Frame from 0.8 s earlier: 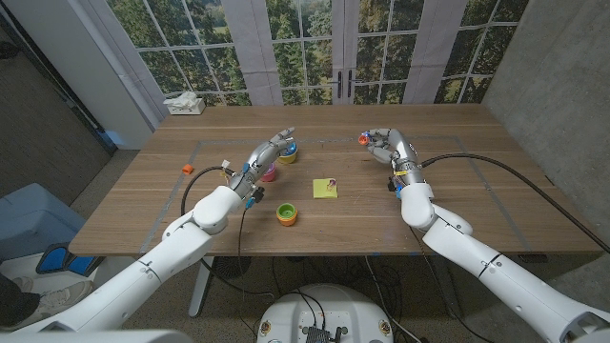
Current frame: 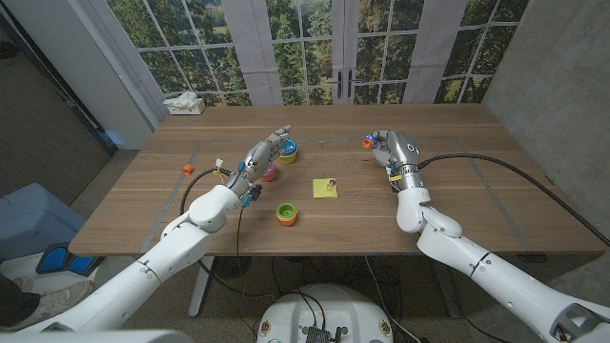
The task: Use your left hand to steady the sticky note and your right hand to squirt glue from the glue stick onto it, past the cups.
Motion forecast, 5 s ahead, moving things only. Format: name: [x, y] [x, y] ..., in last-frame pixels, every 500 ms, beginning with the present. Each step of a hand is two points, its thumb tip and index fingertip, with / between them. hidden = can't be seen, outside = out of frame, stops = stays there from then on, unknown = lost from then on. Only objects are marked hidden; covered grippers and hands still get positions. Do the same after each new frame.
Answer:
glue stick with orange end: [373, 142] [374, 144] [376, 147] [376, 151] [376, 155] [377, 156] [376, 156] [374, 155] [370, 152] stops
right robot hand: [375, 148]/[367, 136] [376, 151]/[368, 139] [376, 153]/[370, 142] [377, 157]/[371, 147] [377, 160]/[371, 151] [378, 162]/[372, 152] [377, 161]/[371, 152] [375, 159]/[371, 149] [370, 154]/[372, 143] [368, 148]/[371, 139] [373, 144]/[374, 135]

